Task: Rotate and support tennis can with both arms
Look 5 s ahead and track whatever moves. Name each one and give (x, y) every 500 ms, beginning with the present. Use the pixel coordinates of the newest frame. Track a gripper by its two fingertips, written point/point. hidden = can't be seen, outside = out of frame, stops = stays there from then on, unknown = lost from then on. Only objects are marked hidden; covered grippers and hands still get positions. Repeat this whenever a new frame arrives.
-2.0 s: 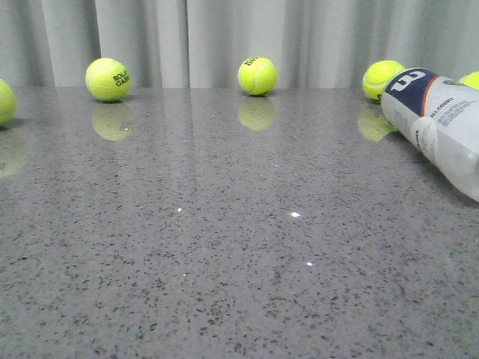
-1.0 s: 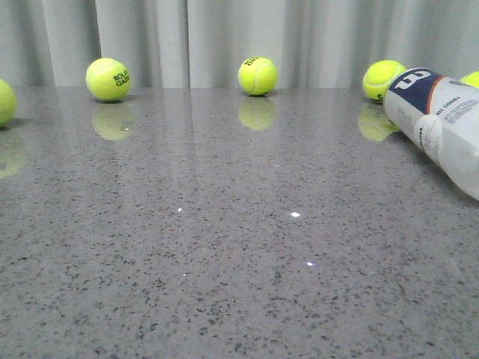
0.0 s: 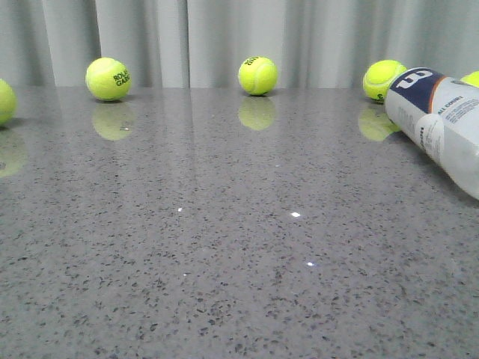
Wilson tennis ball can: (448, 129) (448, 129) (447, 128) (444, 128) (386, 72) (304, 89) (286, 110) (281, 127) (278, 129) stops
robot's right gripper: outside outside outside (464, 149)/outside (420, 86)/(455, 90) (336, 134)/(320, 110) (329, 158)/(313, 133) (334, 161)/(314, 132) (346, 114)/(324, 84) (374, 37)/(374, 37) (363, 14)/(363, 14)

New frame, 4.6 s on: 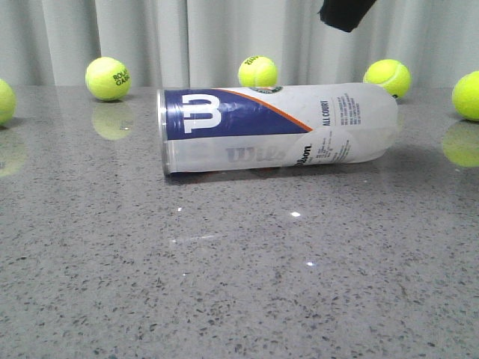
Wilson tennis ball can: (276, 128) (276, 128) (276, 128) (276, 128) (276, 128) (276, 127) (275, 127) (276, 127) (275, 123) (248, 97) (203, 57)
robot's left gripper: outside outside outside outside outside outside (14, 68)/(56, 7) (167, 106)/(191, 37) (222, 119)/(228, 89) (226, 64)/(227, 60) outside
robot's right gripper: (375, 33)/(375, 33) (365, 1)/(365, 1) outside outside outside outside stops

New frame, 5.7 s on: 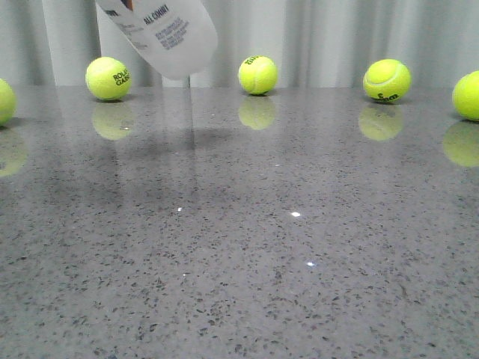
Wilson tennis ball can: (141, 0) (163, 23) (178, 41) (161, 39) (161, 40) (166, 40) stops

